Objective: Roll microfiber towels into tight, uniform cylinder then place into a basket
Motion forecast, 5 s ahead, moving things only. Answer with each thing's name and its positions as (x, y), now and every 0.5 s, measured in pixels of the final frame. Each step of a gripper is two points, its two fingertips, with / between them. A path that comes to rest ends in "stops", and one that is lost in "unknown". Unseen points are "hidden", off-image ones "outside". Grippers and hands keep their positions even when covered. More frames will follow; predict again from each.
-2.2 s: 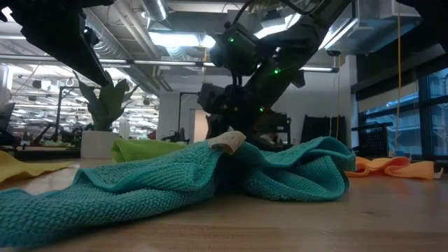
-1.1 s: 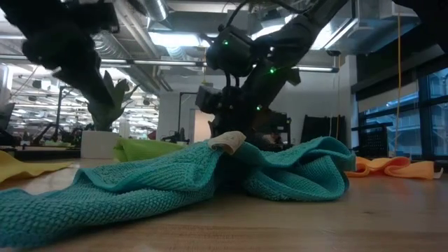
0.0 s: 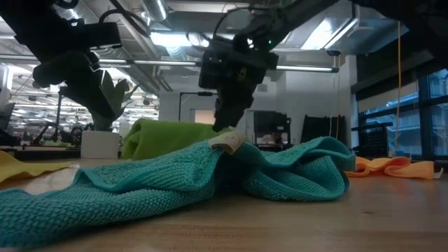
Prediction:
green microfiber towel: (185, 141) (192, 146) (195, 148) (195, 149) (194, 152) stops
robot's left gripper: (114, 117)/(114, 118) (122, 113)/(121, 114) (137, 106)/(137, 108) (165, 135)/(166, 139) (165, 147)/(166, 150) (165, 149)/(166, 152) (165, 153)/(165, 155) stops
robot's right gripper: (215, 129)/(215, 129) (218, 142)/(218, 142) (218, 148)/(218, 148) (217, 148)/(218, 148) (216, 147)/(216, 148) (210, 143)/(212, 148) (211, 123)/(210, 129) (209, 143)/(204, 144) (214, 163)/(210, 161) (213, 147)/(208, 146) (219, 163)/(211, 157)

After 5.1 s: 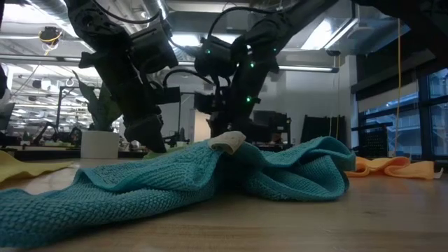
robot's left gripper: (165, 153)/(165, 156) (165, 155)/(165, 157) (165, 155)/(165, 157) (165, 158)/(165, 160) (159, 164)/(157, 165) (157, 158)/(156, 160) (163, 154)/(163, 155) (166, 137)/(165, 137) (134, 134)/(130, 136) stops
robot's right gripper: (219, 166)/(212, 158) (217, 171)/(212, 162) (213, 163)/(213, 162) (213, 166)/(213, 165) (218, 174)/(217, 173) (218, 168)/(217, 167) (217, 168)/(216, 167) stops

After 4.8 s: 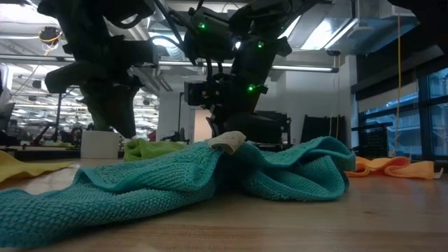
green microfiber towel: (186, 151) (186, 151) (186, 151) (186, 151) (187, 151) (194, 146) (204, 137) (234, 109) (282, 94) (336, 84) (401, 56)
robot's left gripper: (132, 136)/(130, 137) (129, 138)/(125, 139) (136, 130)/(132, 133) (138, 141)/(135, 145) (148, 151)/(147, 153) (161, 139)/(161, 139) (179, 120)/(179, 120) (207, 78)/(207, 78) (251, 51)/(251, 51) (311, 39)/(311, 39) outside
robot's right gripper: (214, 167)/(213, 166) (214, 167)/(213, 166) (214, 167)/(213, 166) (214, 167)/(213, 166) (214, 167)/(214, 166) (218, 148)/(217, 148) (223, 132)/(222, 132) (242, 95)/(241, 94) (286, 67)/(286, 67) (322, 66)/(322, 65) (384, 48)/(384, 48)

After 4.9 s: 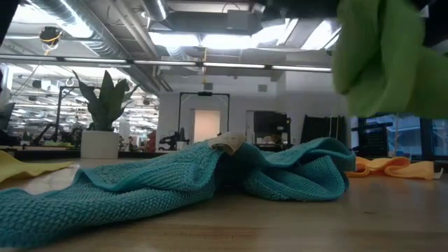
green microfiber towel: (396, 62) (421, 34) hidden hidden hidden hidden hidden hidden hidden hidden hidden
robot's left gripper: (366, 6)/(366, 6) outside outside outside outside outside outside outside outside outside outside
robot's right gripper: (371, 53)/(370, 53) (440, 13)/(438, 13) outside outside outside outside outside outside outside outside outside

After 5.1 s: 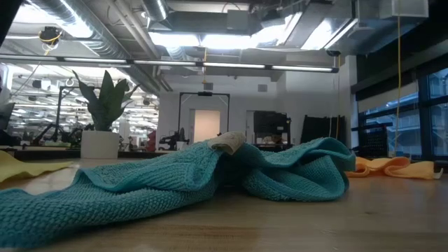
robot's left gripper: outside outside outside outside outside outside (389, 7)/(390, 4) (255, 29)/(251, 27) (119, 95)/(106, 96) (168, 151)/(159, 157) (178, 179)/(170, 185)
robot's right gripper: outside outside outside outside outside outside outside outside (361, 25)/(342, 41) (296, 6)/(286, 27) (313, 5)/(298, 29)

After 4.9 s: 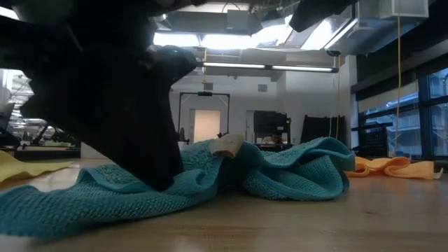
teal microfiber towel: (177, 184) (176, 185) (178, 178) (178, 146) (154, 133) (134, 117) (132, 115) (122, 92) (121, 87) (154, 102) (151, 94)
robot's left gripper: (179, 177)/(171, 182) (168, 188)/(165, 190) (152, 145)/(152, 145) (163, 50)/(162, 50) (175, 6)/(175, 6) outside outside outside outside outside outside
robot's right gripper: (312, 3)/(296, 27) (315, 9)/(299, 31) (318, 12)/(300, 32) (339, 40)/(321, 47) (298, 64)/(287, 64) (229, 62)/(227, 64) (213, 109)/(215, 103) (222, 127)/(223, 118) (225, 141)/(225, 133) (232, 152)/(232, 152) (263, 76)/(263, 76)

